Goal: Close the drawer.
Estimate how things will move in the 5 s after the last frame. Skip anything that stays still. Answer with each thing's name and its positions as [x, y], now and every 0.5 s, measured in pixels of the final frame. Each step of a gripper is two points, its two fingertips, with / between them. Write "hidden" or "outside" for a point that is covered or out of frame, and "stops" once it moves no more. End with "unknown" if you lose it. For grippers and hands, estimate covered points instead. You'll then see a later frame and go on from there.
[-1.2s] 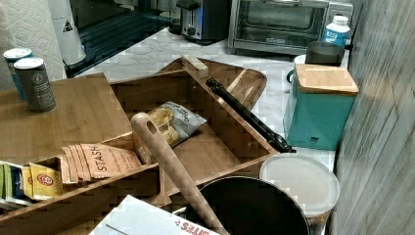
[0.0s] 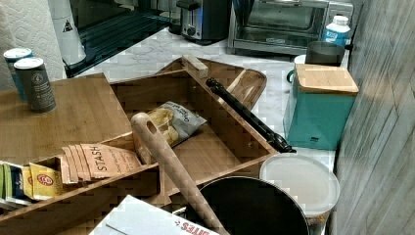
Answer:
wooden drawer with black handle: [186, 129] [186, 129] [186, 129] [186, 129] [186, 129] [186, 129] [178, 131] [158, 137] [133, 143] [107, 150] [92, 155]
black robot gripper: outside [243, 60]/[246, 62] [247, 83]/[250, 85] [251, 106]/[254, 108] [250, 113]/[253, 115] [248, 116]/[251, 118] [247, 121]/[251, 124] [232, 128]/[236, 131] [208, 135]/[212, 138] [184, 142]/[188, 145] [169, 146]/[173, 149]

